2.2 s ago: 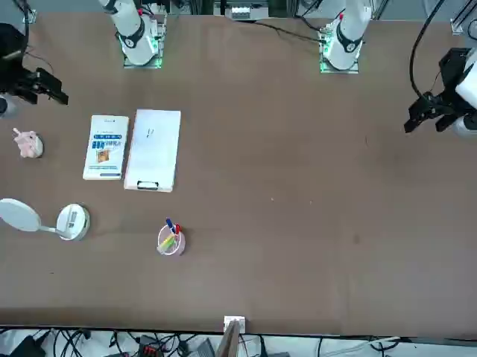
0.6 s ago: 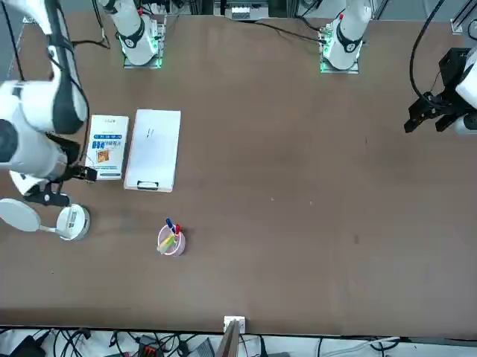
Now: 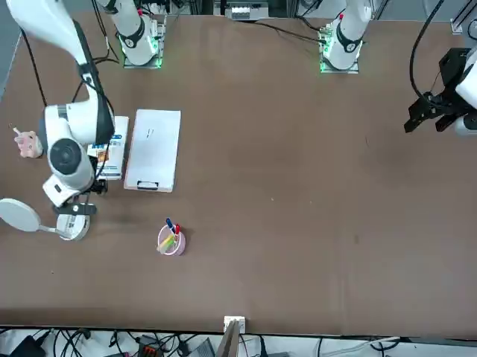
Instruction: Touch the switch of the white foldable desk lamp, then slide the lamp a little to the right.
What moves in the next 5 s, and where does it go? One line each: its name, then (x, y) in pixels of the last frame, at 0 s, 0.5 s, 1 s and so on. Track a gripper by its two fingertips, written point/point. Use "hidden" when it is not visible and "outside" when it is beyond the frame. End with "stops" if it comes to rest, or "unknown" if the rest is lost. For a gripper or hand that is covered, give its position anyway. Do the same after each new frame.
left gripper: (105, 190)/(77, 192) (107, 199)/(80, 200) (108, 200)/(81, 202) (108, 204)/(83, 206) (108, 208)/(84, 210) (105, 210)/(86, 211) (103, 212)/(88, 213) (97, 215)/(90, 216) (95, 216)/(91, 216) (92, 216)/(88, 217) (89, 217)/(86, 218)

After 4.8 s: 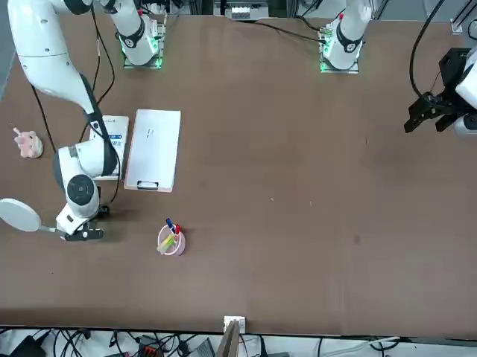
left gripper: (90, 216)/(87, 217) (87, 218)/(84, 218) (86, 219)/(83, 219) (86, 219)/(83, 219) (86, 218)/(83, 218) (86, 215)/(81, 213) (86, 211)/(78, 207) (87, 210)/(76, 203) (88, 214)/(74, 202) (89, 219)/(72, 202) (88, 226)/(70, 207)

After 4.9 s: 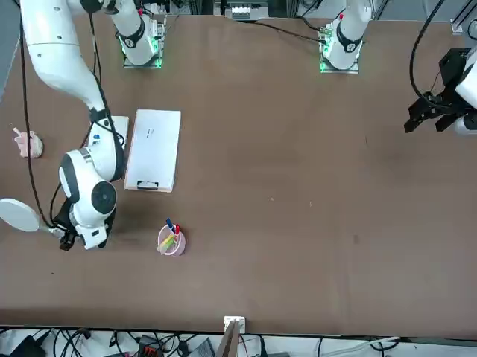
white foldable desk lamp: (44, 219) (44, 219) (44, 219) (44, 219) (44, 219) (45, 217) (44, 210) (43, 203) (38, 195) (34, 189) (34, 187)
left gripper: (89, 226)/(70, 207) (88, 228)/(69, 208) (85, 230)/(66, 210) (83, 231)/(65, 212) (82, 231)/(66, 213) (83, 228)/(67, 211) (82, 224)/(66, 207) (80, 217)/(64, 201) (77, 210)/(61, 194) (75, 205)/(60, 189) (75, 203)/(59, 187)

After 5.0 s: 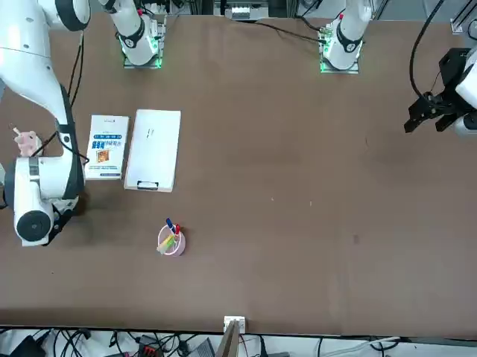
white foldable desk lamp: (34, 187) (38, 187) (40, 188) stops
left gripper: (75, 203)/(59, 187) (75, 204)/(58, 185) (78, 205)/(58, 185) (81, 206)/(58, 184) (88, 210)/(65, 187) (89, 192)/(64, 170) (92, 131)/(65, 130) (92, 90)/(64, 103) (99, 73)/(70, 85) (96, 79)/(66, 87) (89, 92)/(59, 97)

